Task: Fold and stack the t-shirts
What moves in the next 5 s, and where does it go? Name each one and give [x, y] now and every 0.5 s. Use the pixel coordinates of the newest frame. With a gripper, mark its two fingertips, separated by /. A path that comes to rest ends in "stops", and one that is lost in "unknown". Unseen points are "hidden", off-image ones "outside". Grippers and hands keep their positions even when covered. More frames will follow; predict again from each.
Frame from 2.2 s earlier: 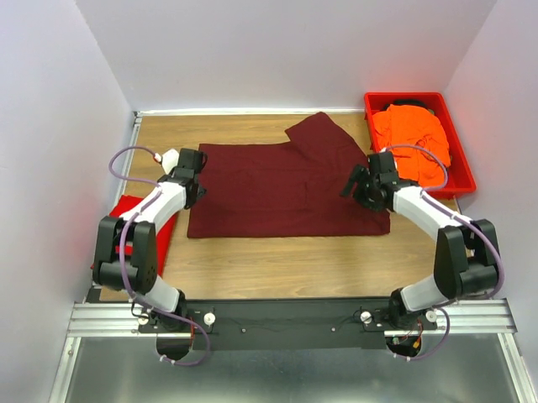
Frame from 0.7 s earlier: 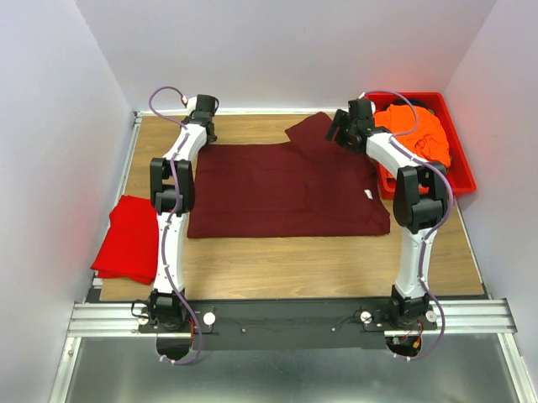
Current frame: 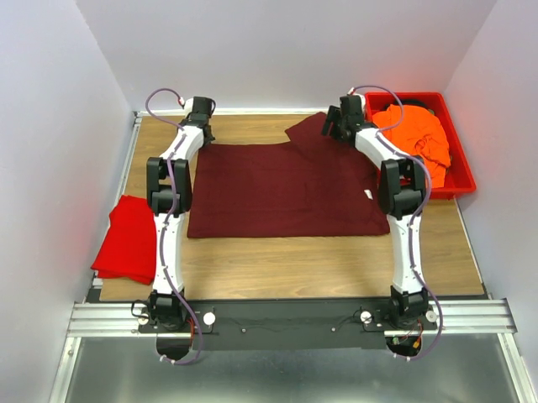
maroon t-shirt: [291, 185] [291, 185] [291, 185] [288, 183] [286, 181] [284, 180] [282, 181] [280, 182] [280, 186] [281, 191] [281, 193]
robot's left gripper: [199, 144]/[199, 144] [198, 144]/[198, 144] [197, 144]/[197, 144] [194, 144]/[194, 144] [193, 136]/[193, 136] [191, 134]/[191, 134] [188, 139]/[188, 139] [185, 135]/[185, 135] [184, 147]/[184, 147] [183, 156]/[183, 156] [181, 156]/[181, 156]
robot's right gripper: [324, 132]/[341, 137] [337, 128]/[352, 131] [344, 134]/[356, 137] [342, 134]/[346, 135] [344, 133]/[344, 133] [345, 130]/[345, 130] [349, 129]/[349, 129] [353, 129]/[353, 129] [357, 145]/[357, 145] [360, 154]/[360, 154] [363, 159]/[363, 159]

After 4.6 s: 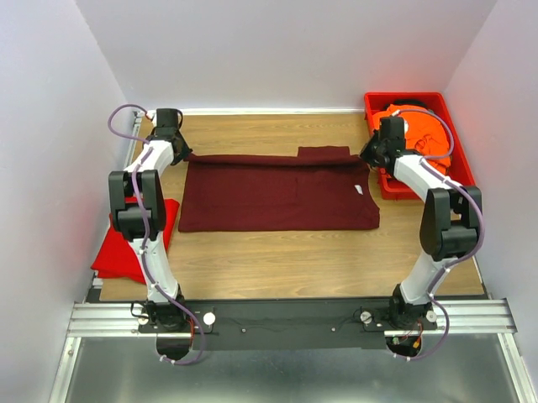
robot's left gripper: [182, 156]/[182, 156] [181, 157]/[181, 157] [181, 162]/[181, 162] [181, 171]/[181, 171] [184, 185]/[184, 185] [180, 185]/[186, 180] [201, 165]/[208, 162] [235, 158]/[242, 157] [235, 162]/[242, 161] [236, 163]/[242, 162] [239, 172]/[245, 171]
robot's right gripper: [361, 155]/[361, 155] [363, 159]/[363, 159] [364, 165]/[364, 165] [364, 172]/[364, 172] [364, 182]/[364, 182] [360, 182]/[367, 186] [339, 153]/[347, 156] [343, 154]/[350, 157] [344, 157]/[351, 159] [346, 159]/[346, 159] [346, 155]/[346, 155]

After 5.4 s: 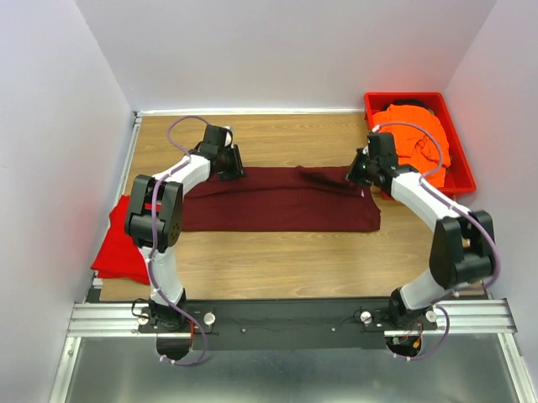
robot's left gripper: [239, 176]/[246, 175] [240, 181]/[246, 180] [244, 183]/[250, 182] [292, 197]/[298, 198] [299, 206]/[306, 207] [302, 210]/[308, 211] [304, 209]/[304, 209] [302, 206]/[302, 206] [297, 212]/[297, 212] [295, 216]/[295, 216] [294, 215]/[294, 215]
robot's right gripper: [344, 177]/[344, 177] [344, 193]/[344, 193] [349, 207]/[349, 207] [351, 204]/[351, 204] [351, 205]/[351, 205] [351, 205]/[351, 205] [351, 205]/[351, 205] [353, 212]/[353, 212] [343, 219]/[343, 219] [344, 222]/[344, 222] [349, 220]/[349, 220]

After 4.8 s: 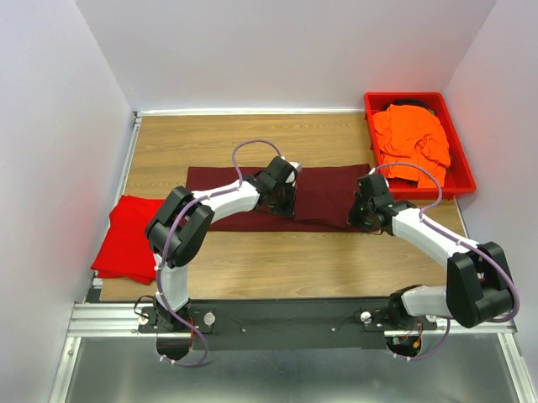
robot's left gripper: [295, 216]/[295, 216] [294, 210]/[294, 210] [298, 190]/[298, 190] [298, 188]/[299, 188] [290, 184]/[296, 184] [303, 178]/[305, 179] [300, 198]/[300, 198] [302, 192]/[302, 192] [267, 188]/[267, 188] [251, 215]/[251, 215] [261, 217]/[261, 217]
robot's right gripper: [348, 222]/[348, 222] [350, 208]/[350, 208] [353, 204]/[353, 204] [356, 200]/[356, 200] [353, 194]/[364, 198] [342, 199]/[348, 201] [343, 217]/[349, 219] [343, 214]/[349, 216] [335, 193]/[343, 196] [327, 188]/[335, 191] [311, 164]/[318, 166]

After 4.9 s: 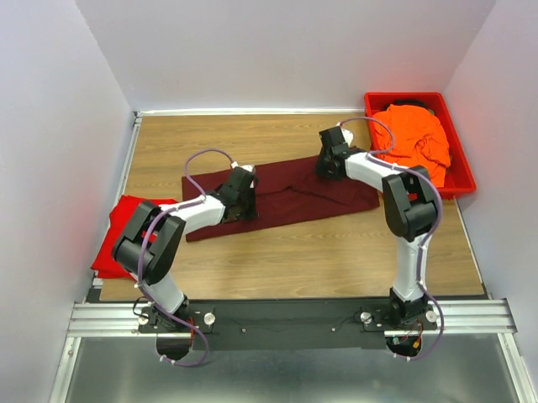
maroon t-shirt: [279, 195] [281, 205] [291, 201] [291, 201] [292, 201] [299, 197] stops
robot's left gripper: [256, 215]/[256, 215] [297, 223]/[297, 223] [329, 207]/[329, 207] [286, 200]/[286, 200] [274, 225]/[274, 225] [289, 226]/[289, 226] [287, 212]/[288, 212] [263, 236]/[268, 236] [259, 254]/[265, 254] [262, 261]/[268, 262] [266, 266]/[268, 266]
robot's right gripper: [317, 173]/[325, 175] [292, 150]/[301, 151] [279, 143]/[294, 143] [296, 127]/[316, 129] [301, 158]/[320, 160] [300, 146]/[318, 147] [309, 144]/[329, 146] [329, 217]/[343, 221] [336, 260]/[345, 264] [337, 268]/[345, 271] [339, 269]/[343, 271]

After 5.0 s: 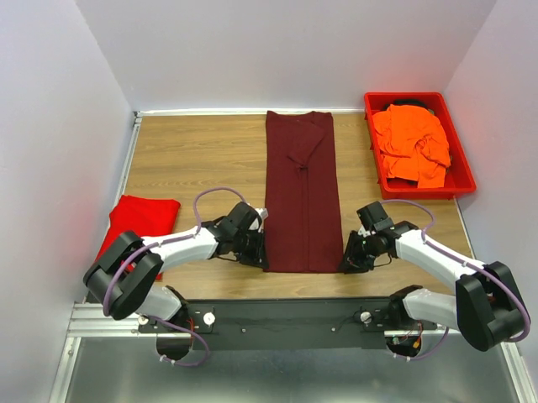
maroon t-shirt: [303, 196] [302, 198] [303, 192] [301, 181] [301, 175] [301, 173] stops
robot's left gripper: [266, 266]/[268, 266] [271, 274]/[271, 274] [281, 245]/[281, 245] [278, 210]/[278, 210] [278, 196]/[278, 196] [275, 185]/[275, 185] [274, 179]/[274, 179] [267, 171]/[277, 168] [269, 169]/[269, 169] [282, 184]/[282, 184] [284, 186]/[284, 186]
robot's right gripper: [339, 269]/[343, 271] [336, 274]/[336, 274] [336, 239]/[336, 239] [327, 209]/[327, 209] [328, 191]/[328, 191] [328, 181]/[328, 181] [330, 175]/[330, 175] [326, 170]/[333, 173] [324, 165]/[332, 168] [324, 175]/[327, 176] [326, 174]/[329, 175]

